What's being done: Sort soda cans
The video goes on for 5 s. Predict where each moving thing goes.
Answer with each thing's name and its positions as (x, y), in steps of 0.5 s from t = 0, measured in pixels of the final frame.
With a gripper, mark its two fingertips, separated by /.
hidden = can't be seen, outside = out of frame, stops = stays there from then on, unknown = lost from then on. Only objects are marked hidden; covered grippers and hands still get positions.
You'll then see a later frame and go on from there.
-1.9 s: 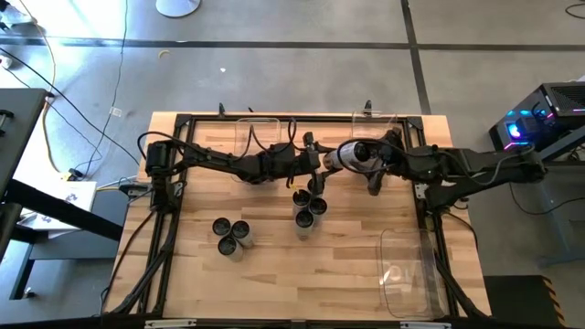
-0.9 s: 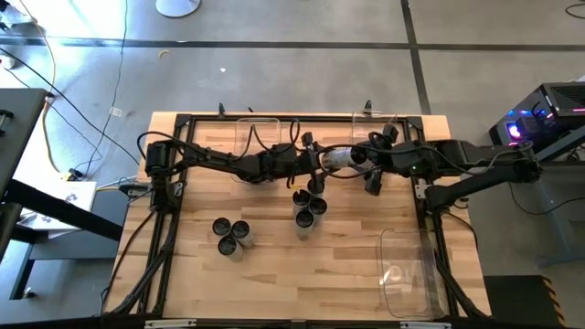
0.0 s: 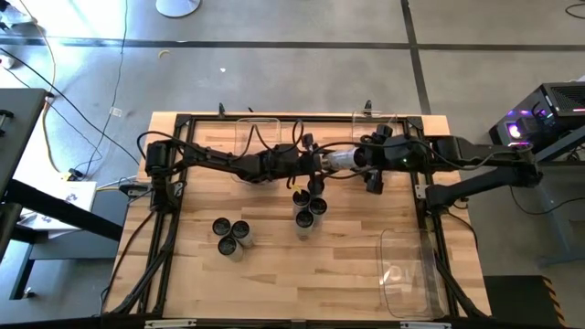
silver soda can with dark top: (344, 159) (344, 159) (373, 131) (378, 126) (378, 128) (376, 130) (378, 134) (377, 137) (377, 139) stops
robot's left gripper: (336, 153)/(338, 169) (335, 153)/(338, 169) (324, 134)/(332, 154) (302, 124)/(312, 146) (277, 125)/(290, 145) stops
robot's right gripper: (351, 168)/(355, 147) (350, 166)/(354, 149) (376, 138)/(385, 124) (386, 127)/(396, 118) (380, 137)/(389, 128) (381, 141)/(390, 133) (384, 141)/(395, 134) (381, 143)/(391, 136) (380, 145)/(390, 138) (378, 144)/(389, 136) (379, 131)/(391, 122)

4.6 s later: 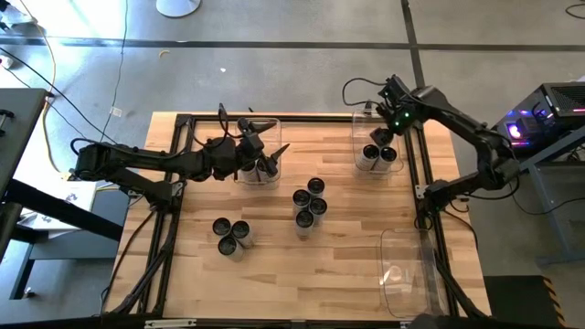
robot's left gripper: (277, 124)/(289, 144) (277, 125)/(289, 145) (277, 128)/(289, 148) (283, 143)/(292, 166) (287, 166)/(293, 190) (281, 190)/(290, 214) (285, 215)/(288, 240) (291, 206)/(297, 229) (291, 201)/(297, 223) (290, 199)/(296, 221) (285, 198)/(293, 220)
robot's right gripper: (378, 141)/(390, 133) (376, 127)/(388, 118) (343, 158)/(347, 140) (331, 207)/(328, 189) (314, 231)/(310, 212) (303, 236)/(300, 216) (304, 232)/(305, 213) (305, 228)/(308, 209) (305, 231)/(307, 212) (304, 233)/(307, 215) (304, 244)/(304, 224)

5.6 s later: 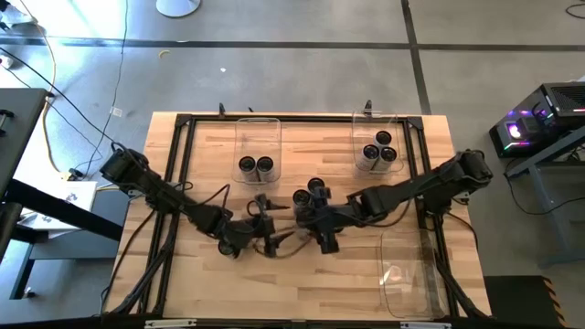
silver soda can with dark top: (304, 224) (304, 223) (304, 222) (303, 221) (319, 231) (344, 249) (368, 266) (389, 274) (410, 283) (420, 282) (421, 285)
robot's left gripper: (290, 208)/(295, 230) (291, 201)/(297, 223) (291, 199)/(297, 221) (290, 199)/(297, 221) (277, 197)/(286, 220) (269, 195)/(280, 217) (270, 193)/(281, 215) (270, 190)/(282, 212) stops
robot's right gripper: (308, 233)/(305, 214) (305, 230)/(303, 211) (301, 229)/(301, 210) (299, 228)/(300, 212) (295, 234)/(296, 217) (322, 249)/(325, 229) (368, 269)/(376, 251) (382, 273)/(390, 257) (407, 275)/(415, 260) (419, 265)/(430, 253) (418, 278)/(429, 265)

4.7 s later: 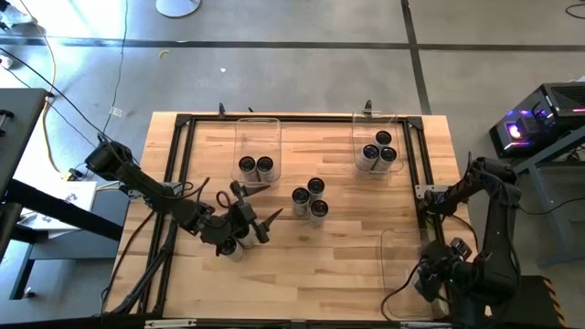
silver soda can with dark top: (423, 281) (420, 288) (417, 289) (405, 284) (399, 284) (403, 290) (402, 293) (401, 295) (401, 294) (409, 290) (416, 294)
robot's right gripper: (420, 269)/(431, 257) (417, 283)/(426, 270) (413, 282)/(422, 269) (402, 279)/(410, 265) (394, 286)/(401, 271) (394, 296)/(402, 278) (396, 299)/(403, 280) (392, 304)/(399, 285) (395, 304)/(402, 287) (400, 299)/(407, 283) (415, 306)/(423, 291)

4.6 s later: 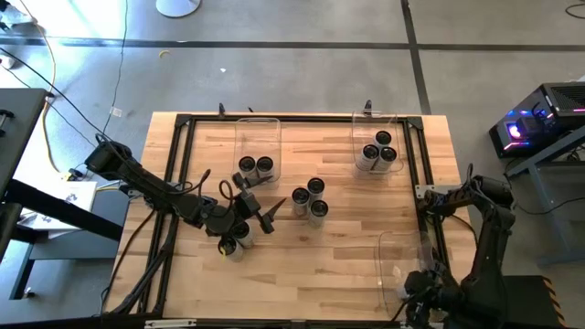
silver soda can with dark top: (411, 290) (417, 295) (423, 301) (424, 305) (422, 307) (418, 299) (409, 277) (399, 255) (396, 248) stops
robot's right gripper: (404, 299)/(410, 283) (415, 306)/(423, 291) (417, 307)/(426, 292) (420, 310)/(431, 293) (421, 312)/(432, 294) (422, 312)/(430, 297) (408, 271)/(417, 257) (396, 253)/(403, 239) (390, 251)/(398, 234) (395, 245)/(404, 227) (347, 223)/(356, 204)

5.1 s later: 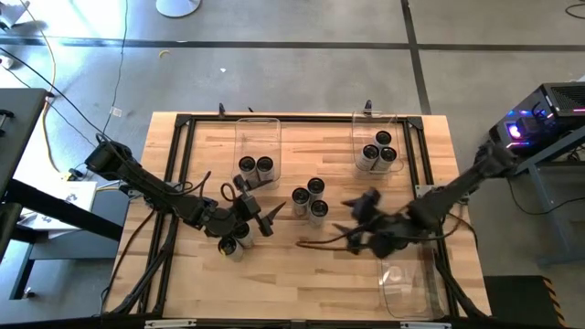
silver soda can with dark top: (318, 214) (318, 214) (319, 214) (324, 239) (321, 244) (320, 241) (321, 235) (322, 229) (344, 237) (381, 254) (419, 271)
robot's left gripper: (274, 180)/(286, 202) (274, 181)/(286, 202) (274, 181)/(286, 202) (301, 217)/(300, 242) (319, 232)/(312, 256) (323, 236)/(317, 255) (322, 228)/(320, 245) (322, 220)/(322, 237) (322, 216)/(322, 240) stops
robot's right gripper: (333, 223)/(341, 203) (310, 213)/(320, 196) (311, 214)/(318, 200) (327, 247)/(327, 229) (323, 252)/(320, 233) (321, 250)/(318, 231) (322, 237)/(325, 214) (319, 237)/(322, 215) (334, 242)/(336, 224) (399, 265)/(399, 246) (414, 272)/(418, 256)

